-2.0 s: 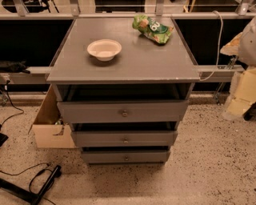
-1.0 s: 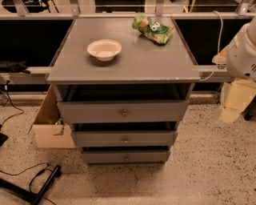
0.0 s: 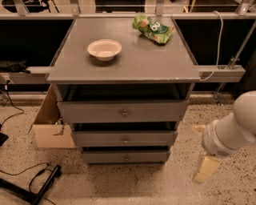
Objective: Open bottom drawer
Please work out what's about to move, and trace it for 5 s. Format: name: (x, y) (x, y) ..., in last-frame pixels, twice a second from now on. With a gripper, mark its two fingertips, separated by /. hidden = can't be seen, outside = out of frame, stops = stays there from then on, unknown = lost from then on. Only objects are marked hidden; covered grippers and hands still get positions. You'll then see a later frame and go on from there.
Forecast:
robot gripper: (193, 128)/(196, 181) (189, 134)/(190, 183) (182, 135)/(183, 180) (174, 136)/(175, 176) (170, 138)/(172, 176) (167, 141)/(170, 176) (163, 145)/(165, 178) (160, 147)/(162, 177) (158, 149)/(158, 176) (155, 149)/(155, 176) (154, 148)/(153, 174)

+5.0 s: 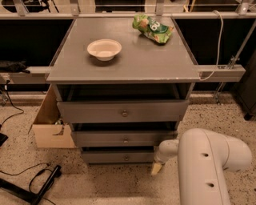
gray wooden drawer: (126, 155) (126, 155) (126, 156) (126, 158) (126, 160) (126, 161) (126, 161) (126, 162) (126, 162) stops
robot gripper: (154, 148)/(153, 174) (152, 149)/(152, 167) (151, 151)/(151, 163) (151, 155)/(151, 161) (151, 160)/(151, 164) (151, 161)/(151, 165) (152, 162)/(152, 166) (152, 163)/(152, 167) (153, 164)/(153, 168) (153, 166)/(153, 170) (154, 167)/(154, 171)

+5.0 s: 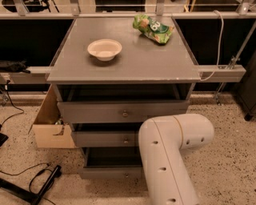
robot gripper: (154, 167)/(154, 171) (154, 168)/(154, 172) (154, 169)/(154, 174) (155, 171)/(155, 176) (155, 172)/(156, 179) (155, 172)/(156, 179) (155, 173)/(157, 180) (156, 173)/(157, 180) (156, 173)/(157, 180) (156, 172)/(157, 182) (158, 168)/(159, 191)

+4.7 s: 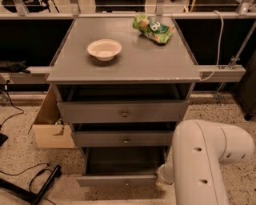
robot gripper: (156, 171)/(158, 185) (158, 166)/(159, 194) (158, 166)/(159, 194) (158, 168)/(158, 190) (157, 170)/(157, 187) (157, 172)/(157, 184) (156, 173)/(156, 182) stops

